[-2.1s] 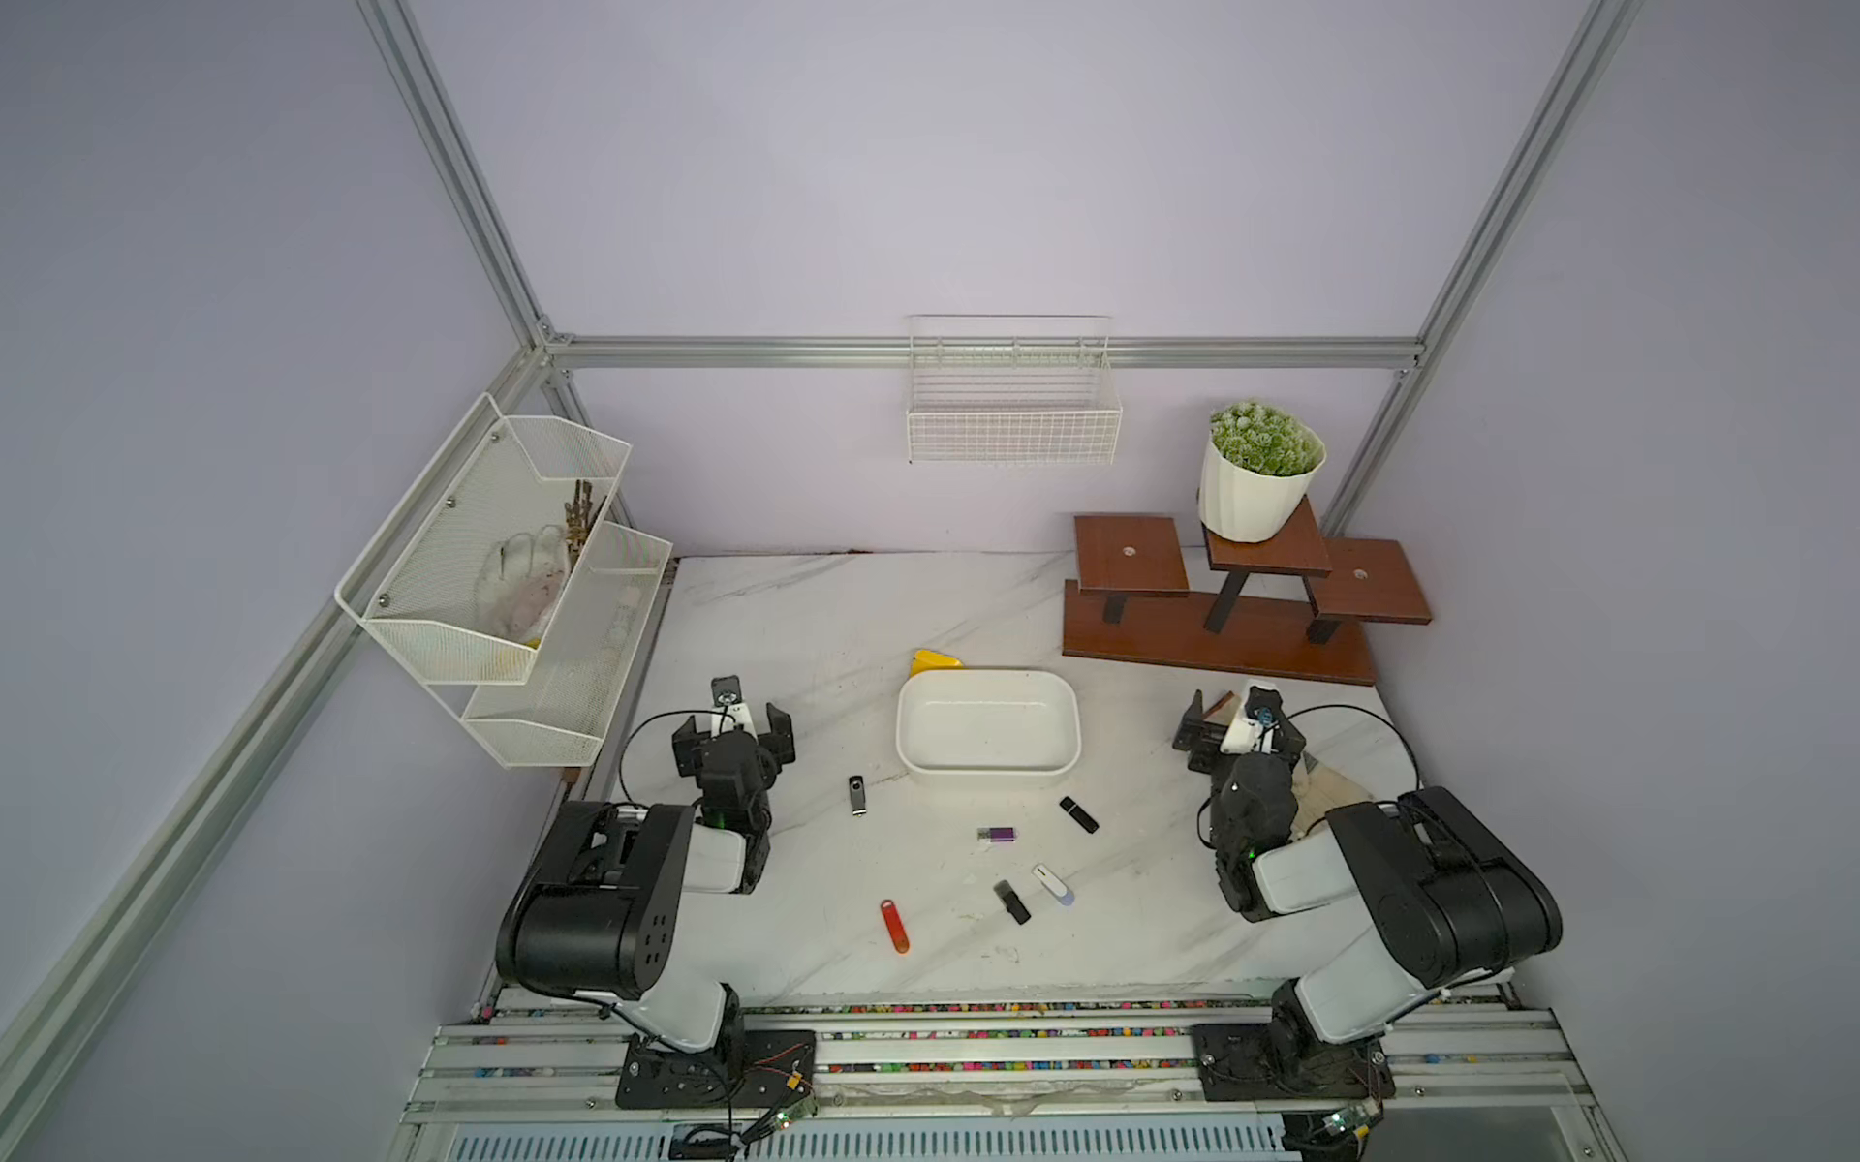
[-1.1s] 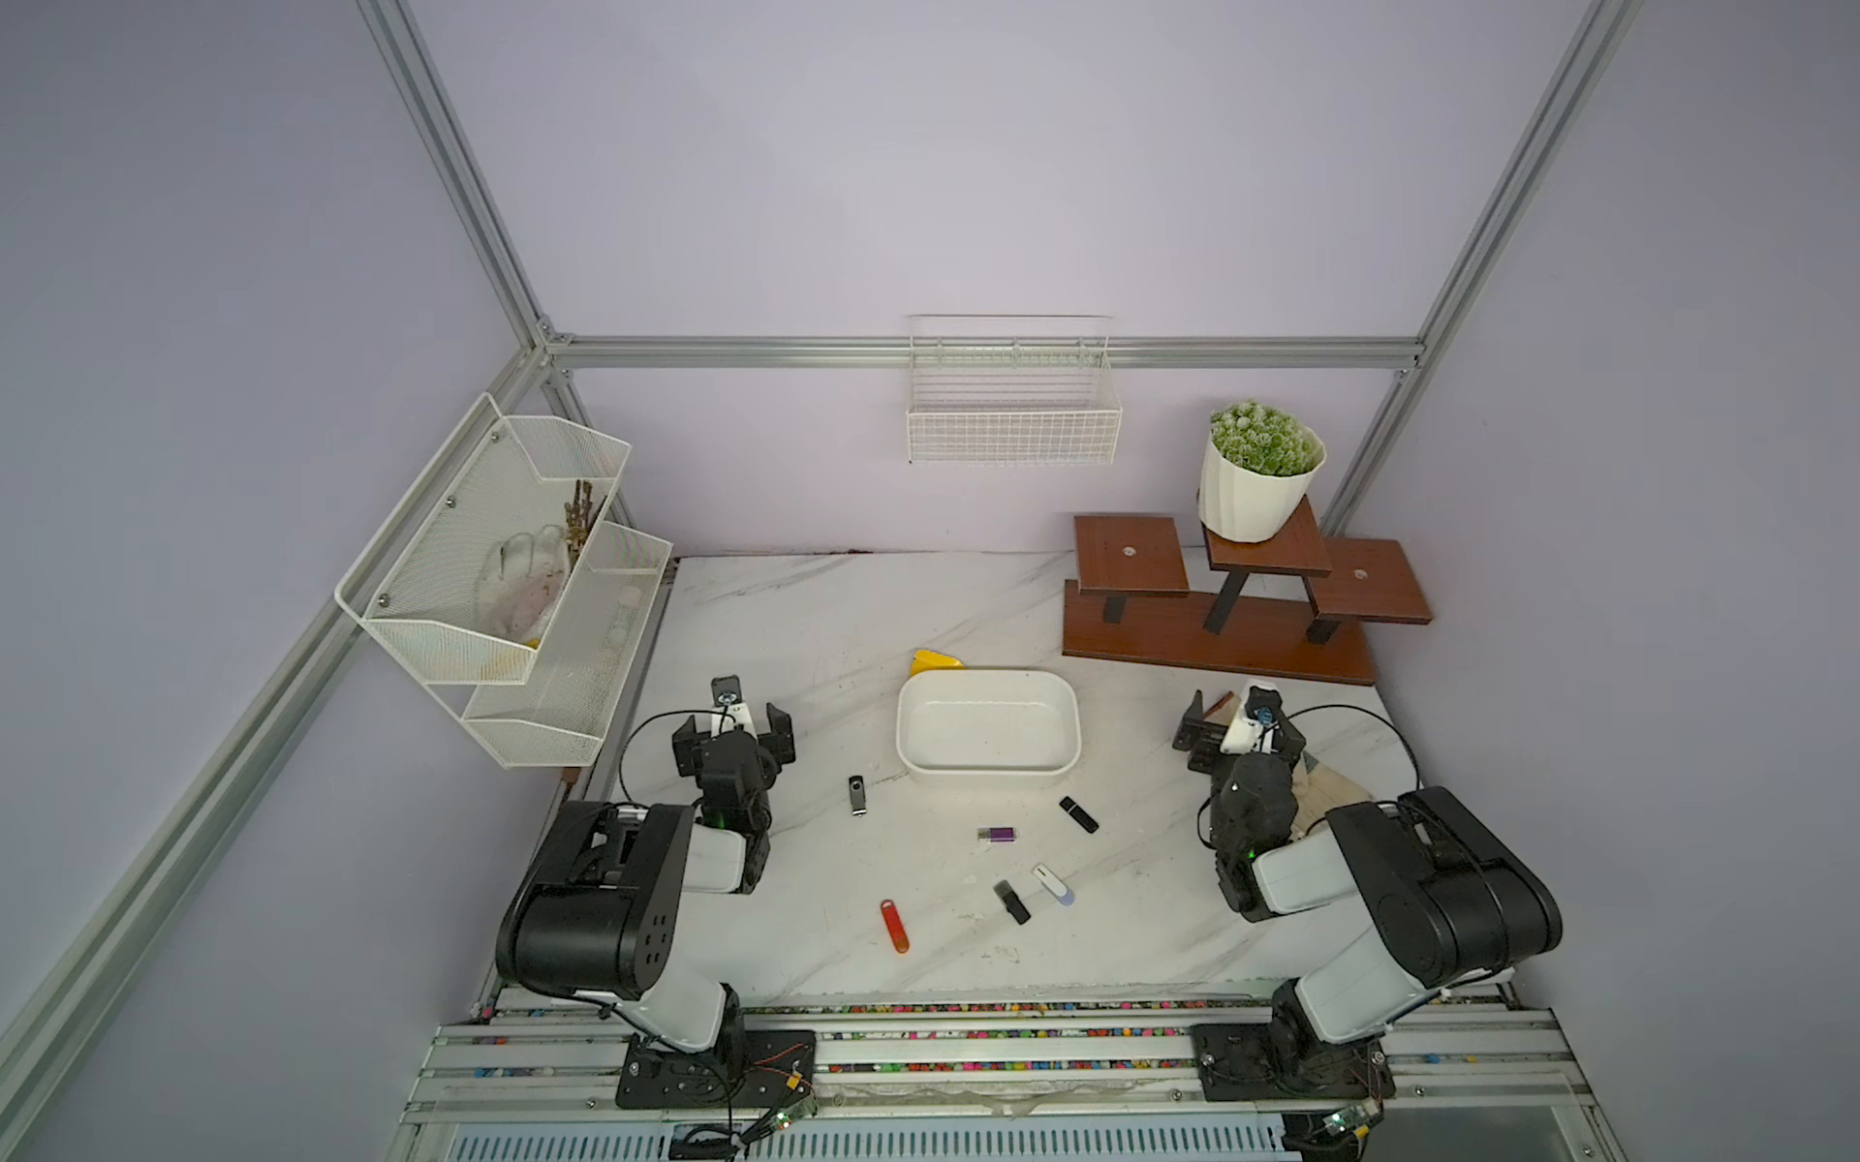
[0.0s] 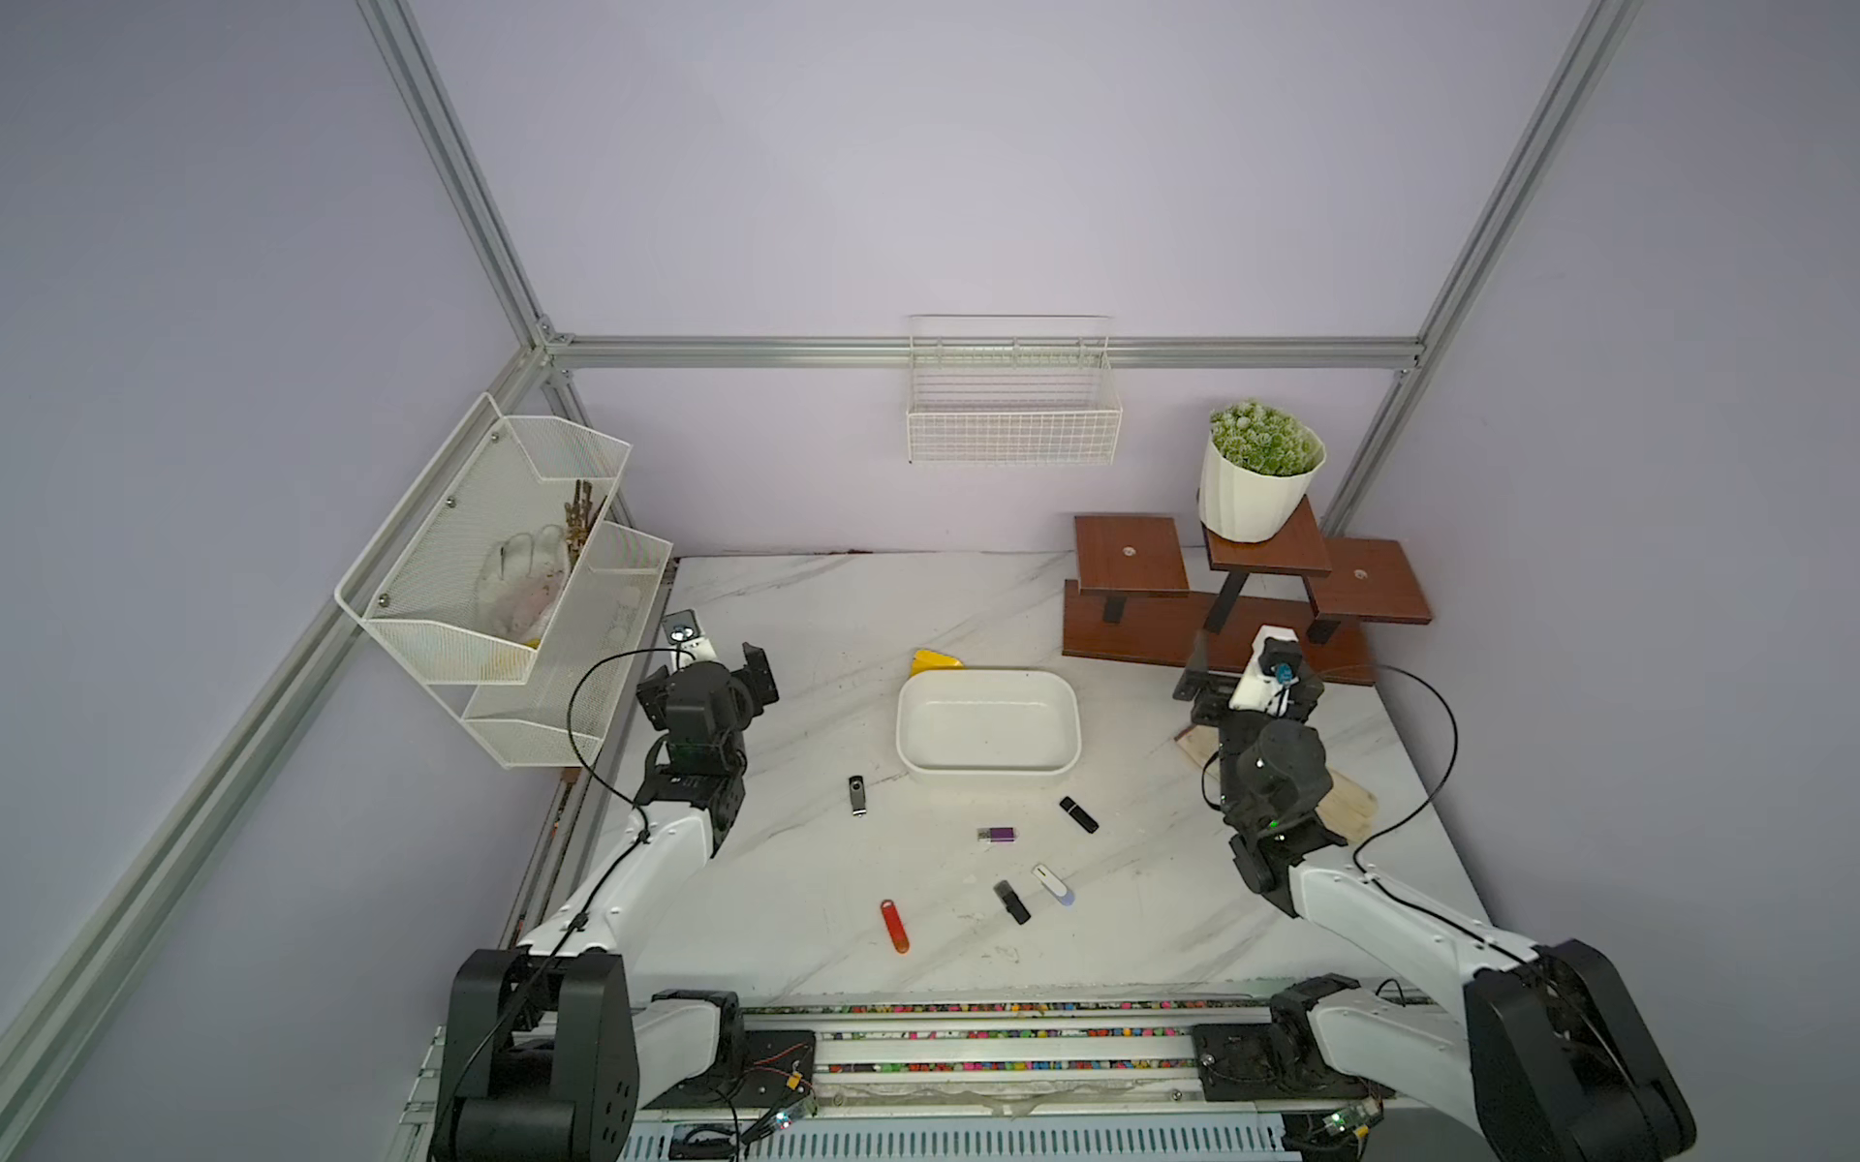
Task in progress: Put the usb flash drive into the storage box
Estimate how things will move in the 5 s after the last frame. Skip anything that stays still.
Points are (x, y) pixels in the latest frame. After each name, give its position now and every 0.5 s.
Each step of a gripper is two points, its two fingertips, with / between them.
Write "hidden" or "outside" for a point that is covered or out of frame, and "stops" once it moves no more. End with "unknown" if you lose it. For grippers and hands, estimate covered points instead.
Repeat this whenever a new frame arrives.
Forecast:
robot's left gripper: (670, 669)/(747, 648) (716, 730)/(786, 703) (742, 744)/(810, 718) (749, 746)/(817, 721) (748, 746)/(817, 721) (750, 748)/(818, 723) (749, 748)/(818, 723) (749, 748)/(818, 723) (749, 749)/(817, 724) (756, 757)/(824, 733) (785, 792)/(847, 776)
robot's right gripper: (1198, 636)/(1281, 645) (1083, 703)/(1150, 692) (1060, 814)/(1109, 801) (1066, 840)/(1110, 826) (1057, 832)/(1100, 817) (1059, 824)/(1085, 814) (1070, 829)/(1087, 823) (1074, 827)/(1082, 824) (1078, 842)/(1087, 839) (1047, 820)/(1056, 816) (1006, 743)/(1015, 741)

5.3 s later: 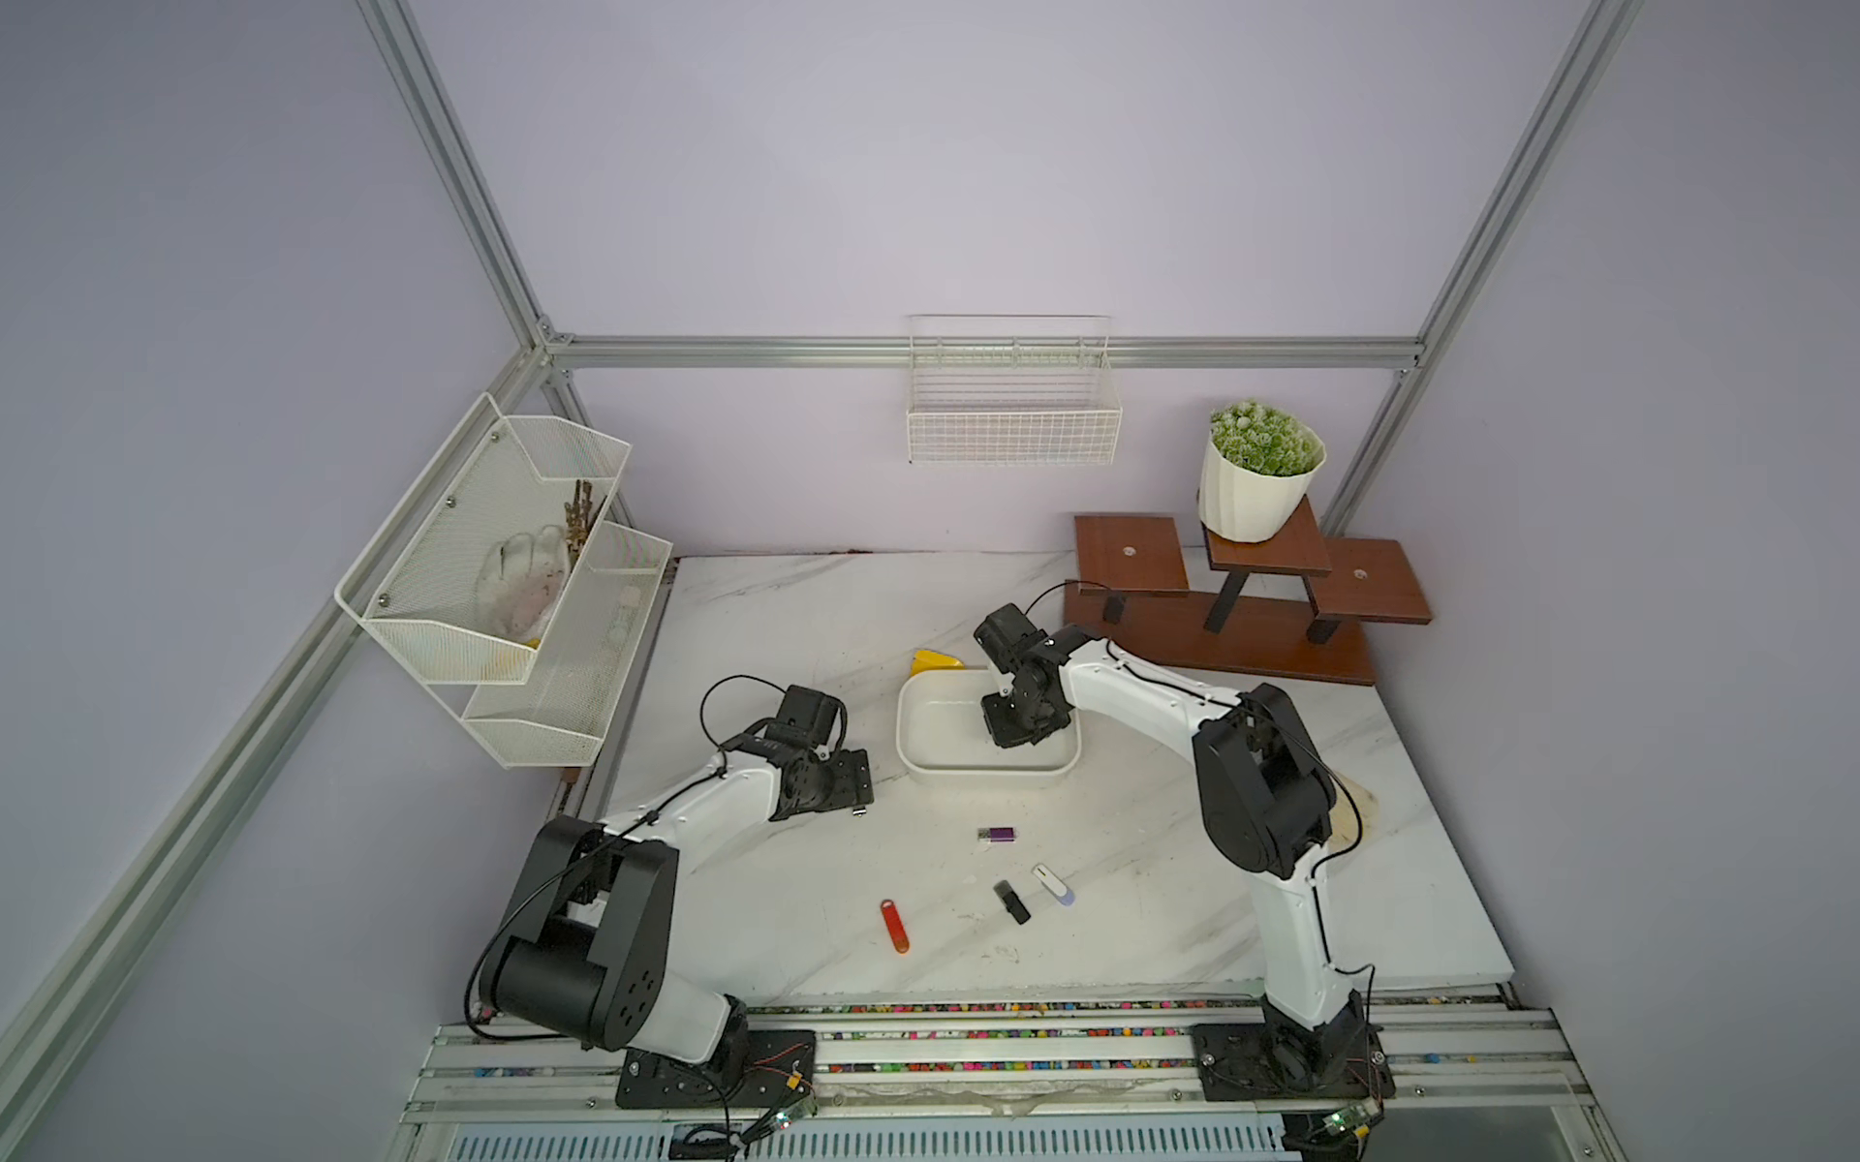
silver and black swivel usb drive: (857, 793) (857, 793) (857, 793) (857, 793) (857, 793) (857, 793) (854, 797) (852, 785) (857, 713) (940, 685) (1016, 713)
robot's left gripper: (803, 797)/(864, 784) (810, 793)/(870, 783) (810, 795)/(870, 786) (815, 796)/(874, 788) (830, 788)/(872, 784) (838, 791)/(871, 788) (843, 794)/(861, 792) (847, 793)/(859, 792) (847, 716)/(860, 715) (943, 672)/(954, 672) (1028, 703)/(1039, 705)
robot's right gripper: (1004, 735)/(1013, 733) (1028, 725)/(1037, 723) (1033, 722)/(1042, 721) (1026, 730)/(1055, 725) (1027, 708)/(1061, 704) (1033, 676)/(1068, 673) (1037, 680)/(1072, 677) (1040, 686)/(1075, 682) (1074, 690)/(1110, 689) (1139, 702)/(1177, 708) (1155, 697)/(1192, 705)

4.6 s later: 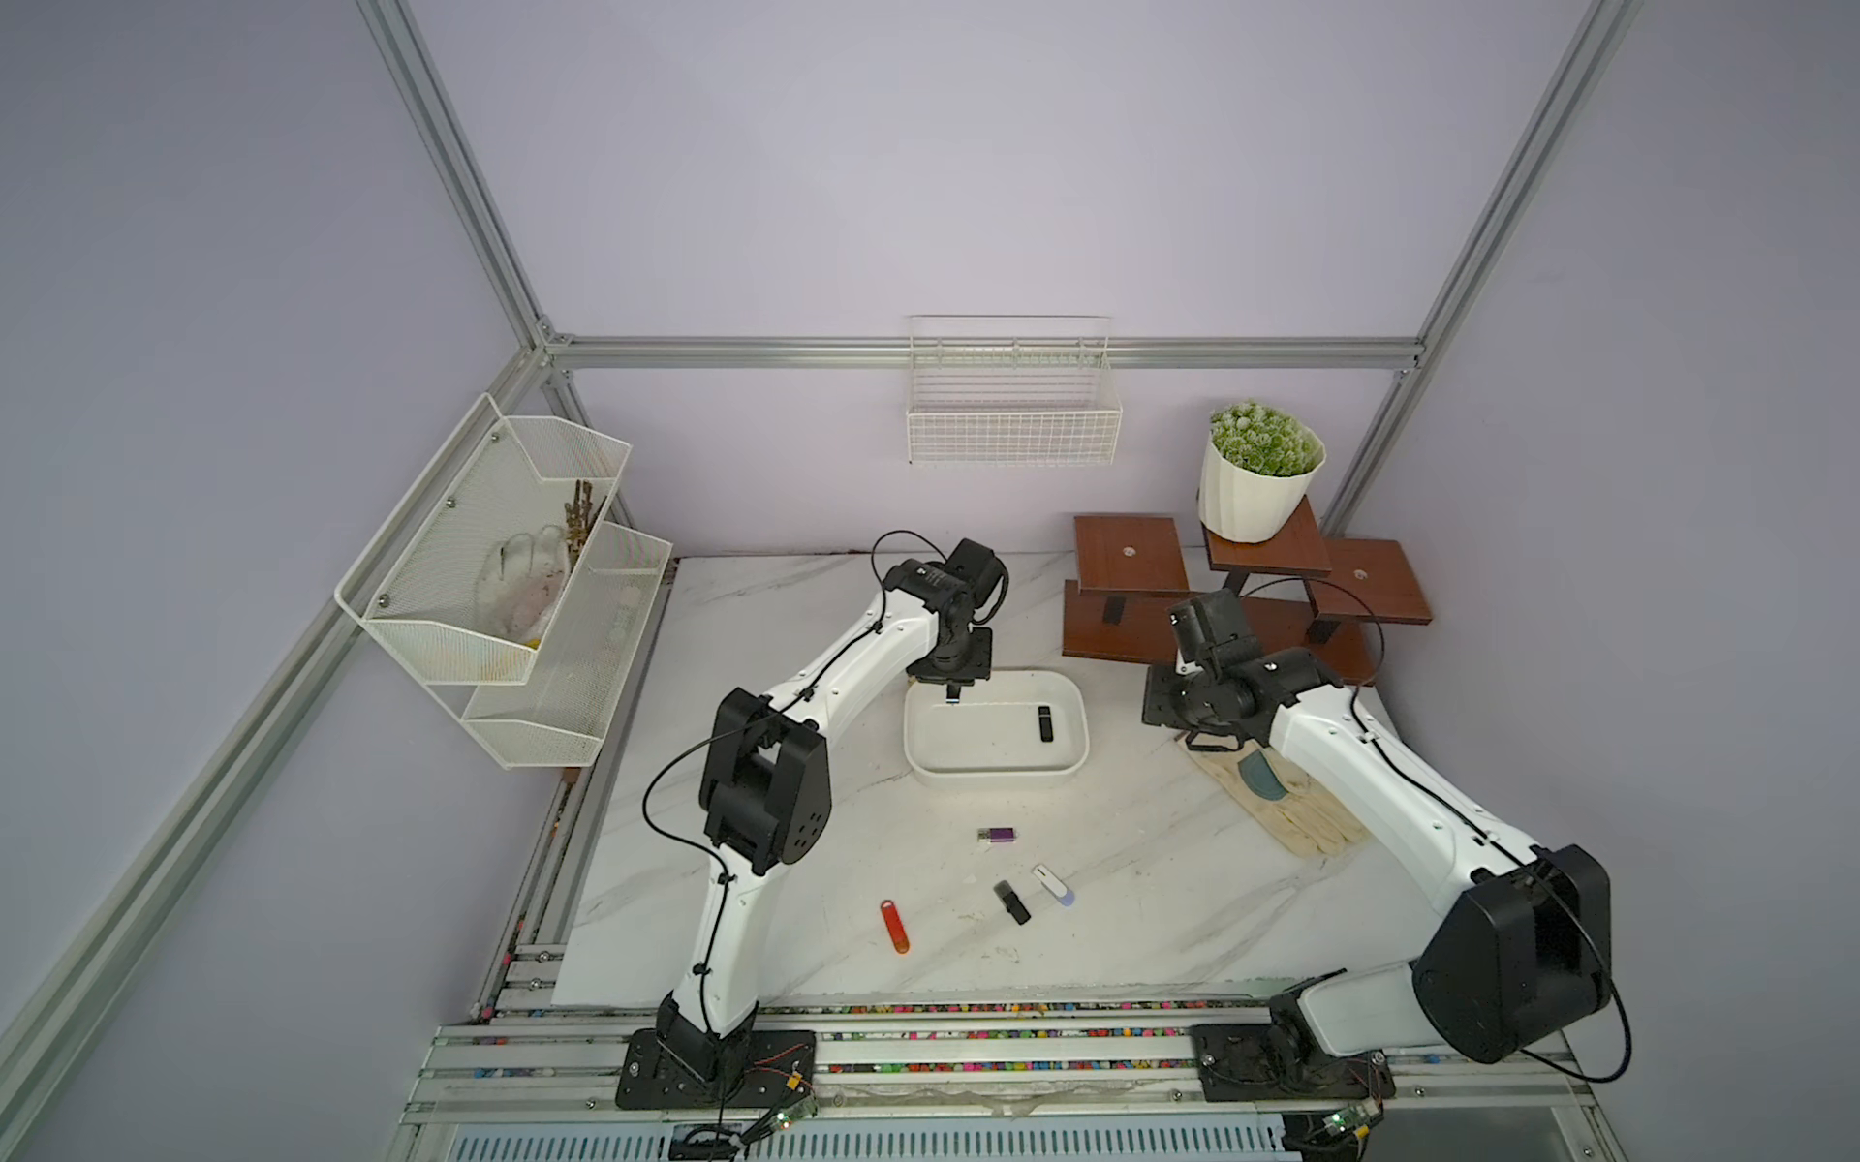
silver and black swivel usb drive: (953, 683) (1026, 718) (1023, 729) stops
robot's left gripper: (954, 675)/(966, 676) (1030, 709)/(1041, 710) (1025, 725)/(1036, 726) (1016, 723)/(1027, 725) (1006, 717)/(1041, 721) (970, 633)/(1029, 637) (872, 763)/(939, 763) (844, 826)/(915, 818) (846, 854)/(919, 845) (845, 863)/(918, 854) (847, 896)/(921, 887)
robot's right gripper: (1146, 700)/(1184, 706) (1154, 698)/(1192, 705) (1151, 702)/(1188, 709) (1149, 703)/(1186, 710) (1133, 745)/(1171, 750) (1076, 823)/(1113, 816) (1041, 888)/(1073, 874) (1039, 888)/(1066, 874) stops

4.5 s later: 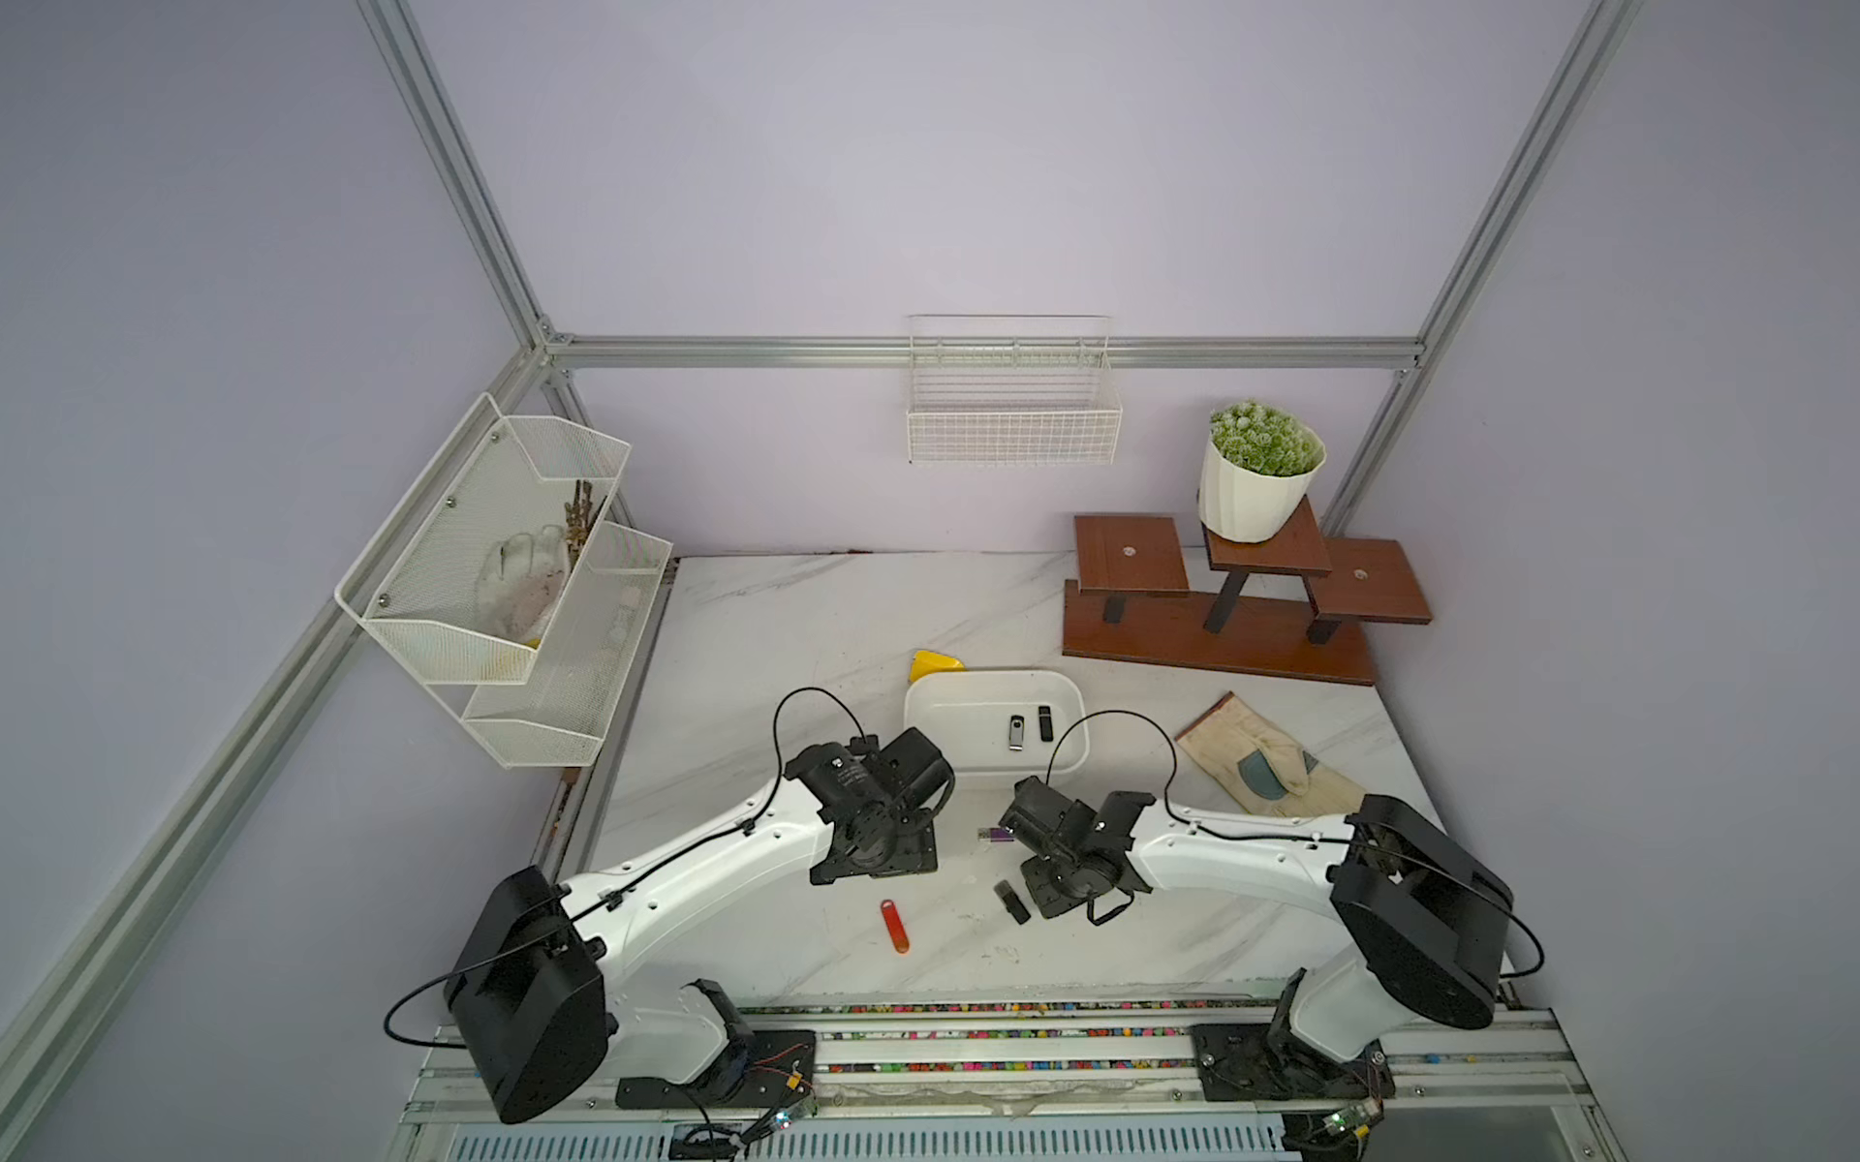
red usb flash drive: (895, 924) hidden hidden hidden (886, 930) (890, 924) (897, 848) (895, 787) (886, 766) (876, 746) (872, 741)
robot's left gripper: (844, 865)/(918, 856) (848, 899)/(922, 889) (862, 951)/(914, 937) (875, 947)/(913, 934) (874, 937)/(898, 928) (882, 930)/(894, 926) (898, 866)/(910, 864) (915, 747)/(926, 747) (878, 720)/(889, 720) (868, 740)/(880, 739) (870, 746)/(881, 746)
robot's right gripper: (1044, 890)/(1063, 881) (1053, 889)/(1062, 884) (1049, 850)/(1060, 845) (1063, 840)/(1074, 836) (1064, 842)/(1075, 838) (1065, 839)/(1076, 834) (1059, 801)/(1070, 798) (1072, 734)/(1083, 732) (1013, 734)/(1024, 734) (990, 733)/(1000, 733) (987, 729)/(997, 729)

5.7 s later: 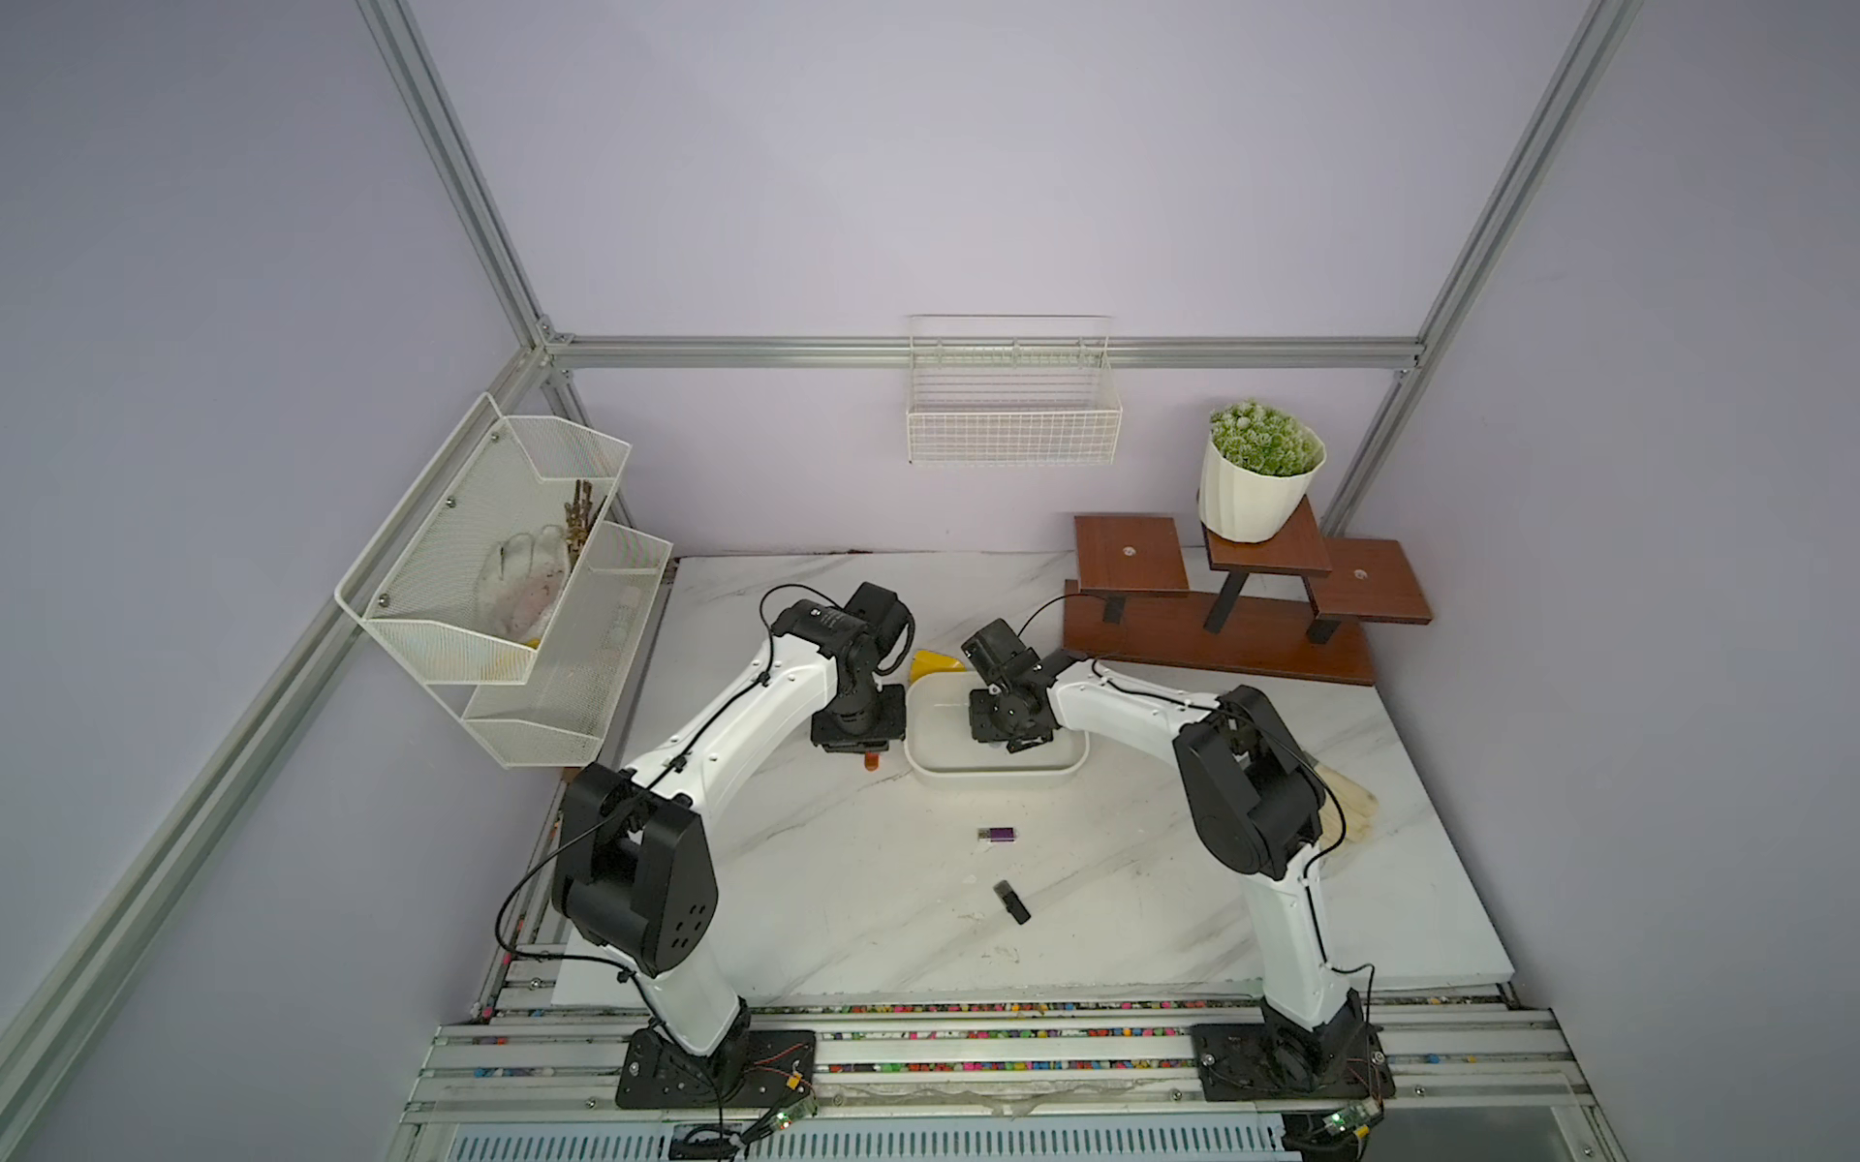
red usb flash drive: (872, 747) (878, 729) (953, 703) (968, 720) stops
robot's left gripper: (870, 749)/(881, 748) (876, 729)/(888, 728) (952, 700)/(962, 700) (970, 720)/(980, 721) (968, 743)/(977, 745) (970, 739)/(980, 740) (959, 733)/(986, 736) (958, 710)/(988, 714) (877, 639)/(922, 639) (827, 722)/(874, 722) (816, 735)/(864, 733)
robot's right gripper: (982, 724)/(1004, 723) (986, 699)/(1015, 698) (1073, 642)/(1105, 646) (1094, 652)/(1127, 657) (1092, 653)/(1124, 659) (1094, 652)/(1127, 657) (1089, 665)/(1122, 670) (1080, 704)/(1115, 707) (1034, 835)/(1067, 823) (1007, 916)/(1038, 894) (1001, 916)/(1028, 897)

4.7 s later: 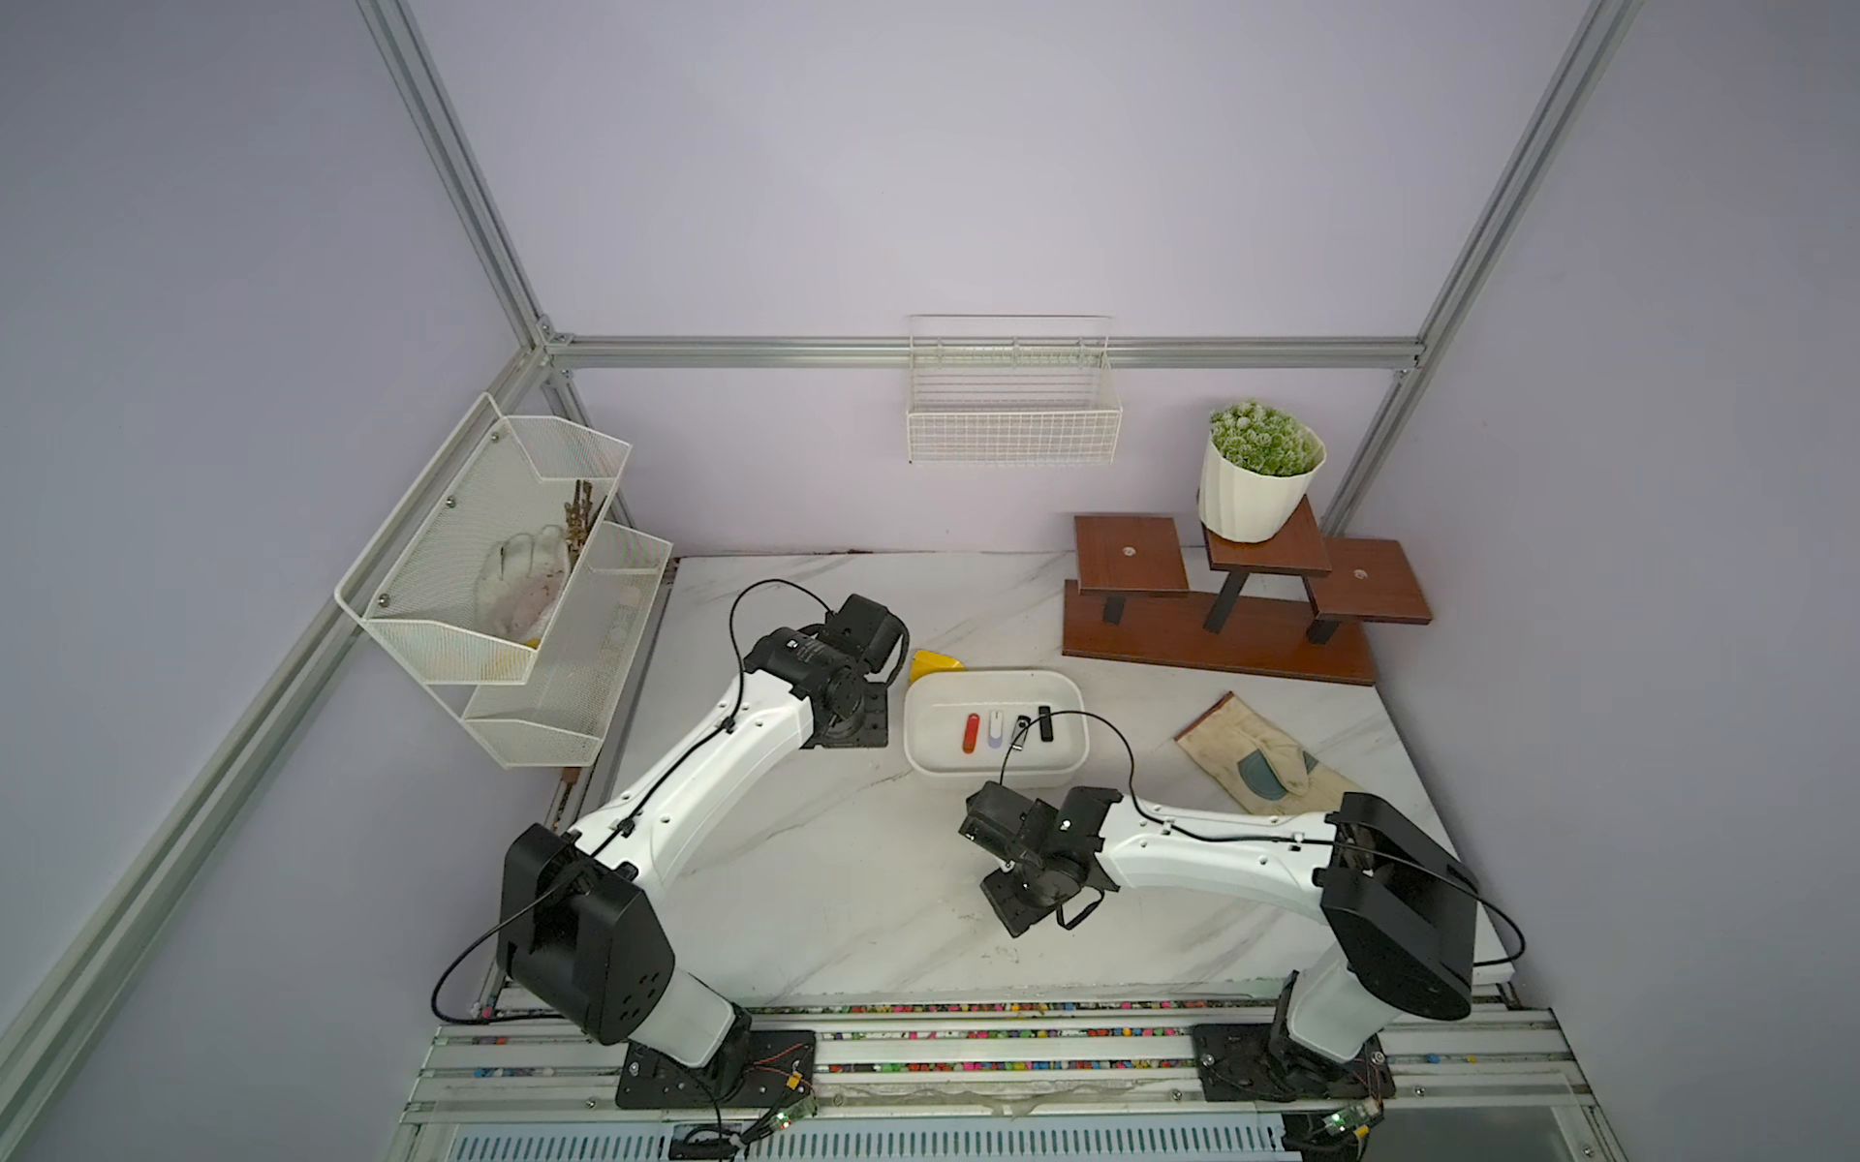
robot's left gripper: (824, 728)/(870, 727) (814, 736)/(861, 734) (814, 749)/(861, 746) (811, 793)/(858, 787) (815, 799)/(861, 792) (819, 797)/(865, 790) (821, 798)/(867, 791) (823, 799)/(868, 792) (827, 799)/(871, 792) (881, 812)/(882, 812) (938, 821)/(939, 821)
robot's right gripper: (998, 915)/(1029, 894) (1002, 916)/(1026, 899) (1005, 908)/(1016, 900) (990, 864)/(1002, 857) (962, 748)/(975, 744) (944, 735)/(956, 733) (945, 734)/(957, 733) (942, 732)/(961, 729) (944, 728)/(966, 726) (1026, 709)/(1026, 709) (1054, 840)/(1054, 840)

